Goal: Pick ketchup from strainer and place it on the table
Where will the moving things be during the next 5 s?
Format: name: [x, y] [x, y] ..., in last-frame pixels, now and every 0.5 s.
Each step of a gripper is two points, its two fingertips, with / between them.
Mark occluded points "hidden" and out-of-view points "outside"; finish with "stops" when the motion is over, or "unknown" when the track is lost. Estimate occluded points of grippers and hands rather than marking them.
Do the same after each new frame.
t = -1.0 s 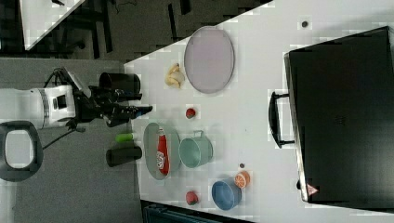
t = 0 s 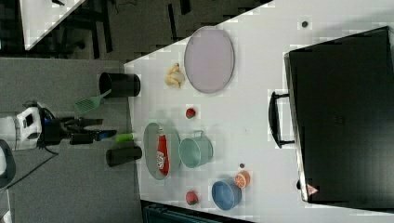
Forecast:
red ketchup bottle: [163, 154] [163, 154] [163, 154] [163, 154] [163, 154] [162, 153] [159, 152] [131, 137] [116, 123] [167, 112] [218, 102]
black robot gripper: [116, 132]/[103, 121] [110, 158]/[101, 157] [129, 159]/[120, 158] [148, 160]/[139, 159] [167, 161]/[158, 160] [166, 160]/[158, 159] [162, 159]/[155, 157] [137, 145]/[128, 143] [125, 133]/[113, 130] [175, 125]/[162, 121] [226, 117]/[212, 111]

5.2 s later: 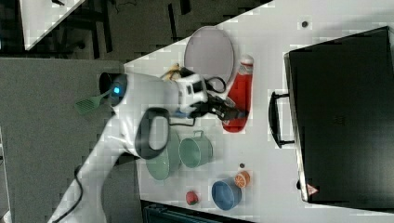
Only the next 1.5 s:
red ketchup bottle: [239, 97] [241, 106] [242, 114] [243, 118]
black robot gripper: [247, 114]/[231, 107] [237, 112]/[220, 105] [226, 110]/[208, 103] [220, 109]/[201, 102]

